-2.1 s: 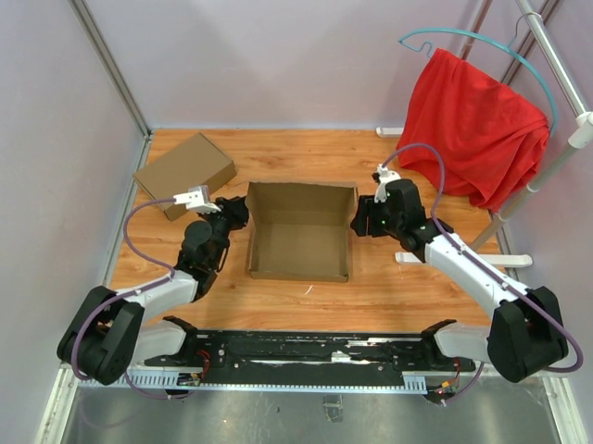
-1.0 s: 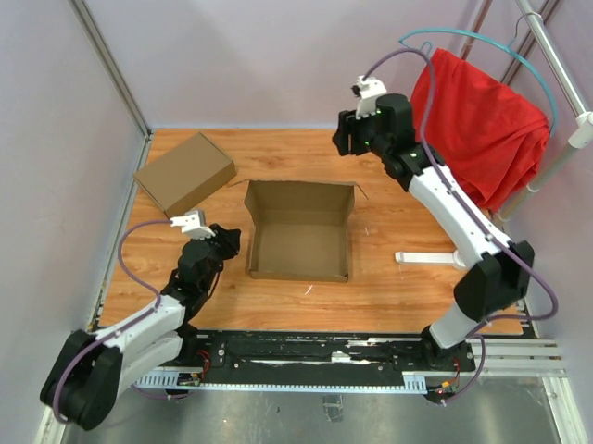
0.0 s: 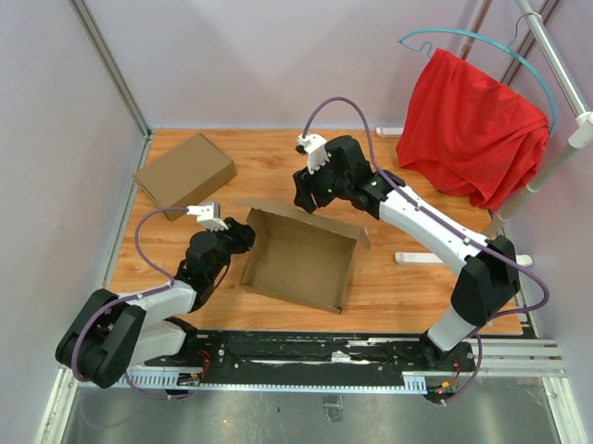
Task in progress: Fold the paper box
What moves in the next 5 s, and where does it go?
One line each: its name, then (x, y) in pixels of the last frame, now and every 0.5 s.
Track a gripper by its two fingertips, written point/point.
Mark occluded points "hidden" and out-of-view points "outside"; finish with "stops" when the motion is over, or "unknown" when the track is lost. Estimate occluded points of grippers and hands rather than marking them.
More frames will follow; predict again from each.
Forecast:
brown cardboard box with hinged lid: (301, 255) (302, 263) (302, 265) (302, 265) (302, 265) (301, 268) (299, 274) (298, 270) (299, 249) (300, 228) (300, 214)
robot's left gripper: (251, 225)/(257, 225) (251, 229)/(256, 229) (239, 235)/(244, 234) (235, 244)/(245, 243) (232, 249)/(243, 247) (227, 249)/(237, 247) (226, 249)/(236, 247) (226, 253)/(237, 251) (229, 243)/(240, 240) (231, 215)/(242, 211) (240, 209)/(250, 206)
robot's right gripper: (295, 202)/(308, 191) (291, 210)/(303, 199) (311, 190)/(330, 177) (362, 198)/(390, 194) (372, 295)/(396, 298) (336, 297)/(360, 300) (339, 299)/(345, 300) (354, 280)/(355, 280) (365, 250)/(366, 250) (355, 230)/(356, 230) (345, 227)/(346, 227)

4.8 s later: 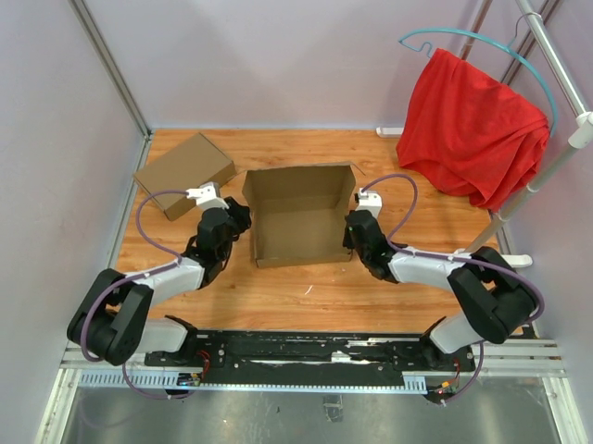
robot's left gripper: (237, 210)/(247, 206) (244, 210)/(253, 207) (239, 215)/(247, 212) (234, 223)/(243, 220) (237, 213)/(247, 210) (238, 208)/(248, 205) (236, 200)/(246, 197) (239, 188)/(248, 186) (240, 186)/(248, 184) (248, 177)/(248, 177) (249, 179)/(249, 178)
robot's right gripper: (347, 228)/(347, 228) (343, 226)/(344, 226) (348, 229)/(365, 229) (355, 209)/(378, 203) (325, 184)/(341, 167) (340, 189)/(363, 171) (354, 220)/(374, 214) (343, 202)/(361, 198) (344, 195)/(351, 193) (347, 189)/(347, 189) (346, 189)/(346, 189)

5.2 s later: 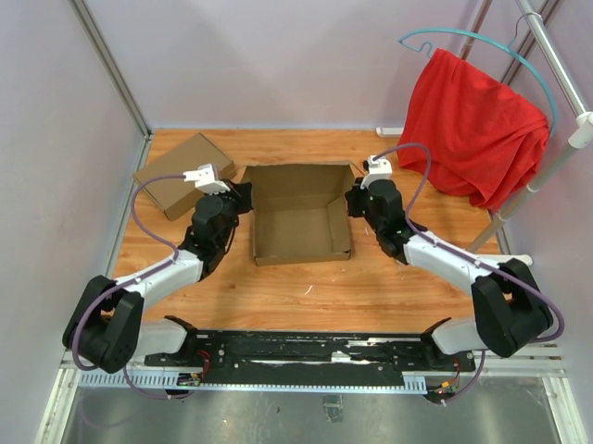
brown cardboard box with hinged lid: (300, 214) (302, 220) (304, 226) (304, 233) (301, 244) (297, 243) (293, 244) (291, 248) (298, 255) (300, 256) (303, 244)
robot's left gripper: (249, 183)/(250, 183) (253, 196)/(253, 196) (255, 209)/(255, 209) (257, 212)/(257, 212) (254, 223)/(254, 222) (249, 251)/(263, 250) (251, 251)/(253, 251) (244, 252)/(244, 252) (236, 250)/(246, 248) (230, 243)/(252, 237) (246, 241)/(265, 237)
robot's right gripper: (347, 193)/(347, 193) (342, 210)/(342, 210) (345, 238)/(354, 237) (377, 238)/(389, 237) (348, 200)/(361, 198) (310, 209)/(321, 205) (313, 218)/(324, 214) (302, 256)/(311, 252) (324, 248)/(348, 239) (339, 271)/(369, 269) (329, 257)/(356, 258)

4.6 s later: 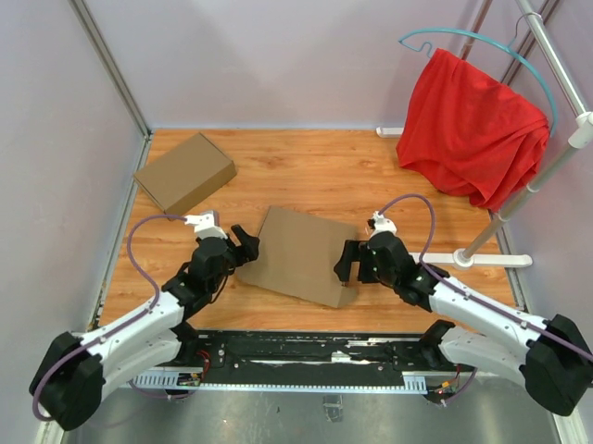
brown cardboard box with hinged lid: (300, 256) (303, 240) (307, 223) (308, 212) stops
robot's left gripper: (233, 243)/(256, 237) (250, 239)/(268, 235) (261, 222)/(278, 218) (253, 200)/(281, 195) (238, 218)/(264, 212) (243, 228)/(268, 224) (252, 229)/(276, 227) (255, 232)/(279, 231) (258, 236)/(282, 236) (257, 234)/(281, 234) (260, 227)/(283, 227)
robot's right gripper: (336, 267)/(365, 266) (325, 246)/(351, 247) (322, 207)/(347, 210) (331, 192)/(359, 195) (343, 207)/(372, 209) (342, 245)/(370, 244) (333, 247)/(361, 243) (329, 251)/(357, 246) (324, 253)/(352, 247) (331, 249)/(360, 242) (329, 243)/(358, 237)

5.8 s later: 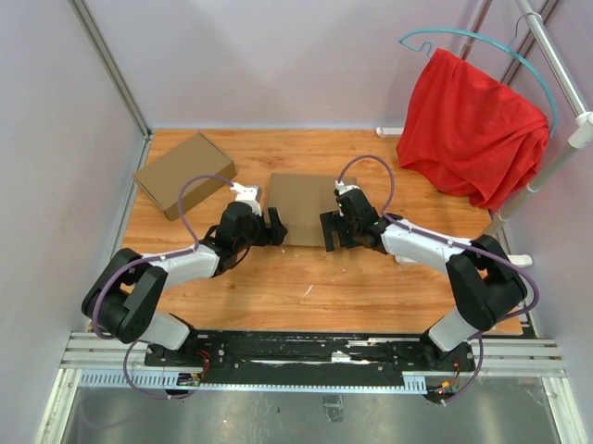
robot's left gripper: (264, 229)/(287, 230) (264, 229)/(286, 230) (262, 233)/(284, 234) (263, 236)/(283, 236) (263, 236)/(283, 236) (262, 237)/(282, 238) (262, 237)/(282, 238) (262, 240)/(282, 240) (262, 242)/(279, 243) (266, 239)/(271, 239) (261, 241)/(262, 241)
robot's right gripper: (326, 243)/(355, 237) (326, 247)/(355, 241) (327, 248)/(355, 246) (329, 250)/(354, 248) (328, 251)/(353, 250) (327, 253)/(352, 251) (327, 255)/(352, 255) (330, 253)/(355, 253) (339, 256)/(362, 255) (345, 254)/(361, 253) (344, 251)/(368, 248)

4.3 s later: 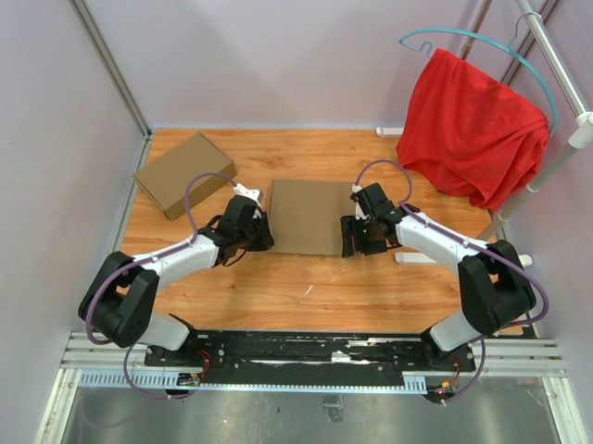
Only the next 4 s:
robot's left gripper: (266, 241)/(273, 241) (264, 240)/(264, 240) (264, 235)/(265, 235) (279, 245)/(280, 245) (282, 250)/(283, 250) (291, 247)/(292, 247) (289, 252)/(291, 252) (285, 237)/(299, 240) (244, 236)/(271, 238)
robot's right gripper: (344, 255)/(364, 253) (345, 254)/(363, 253) (346, 205)/(347, 205) (316, 165)/(317, 165) (313, 169)/(315, 169) (301, 184)/(302, 183) (297, 189)/(299, 188) (287, 188)/(297, 181) (331, 220)/(360, 209)

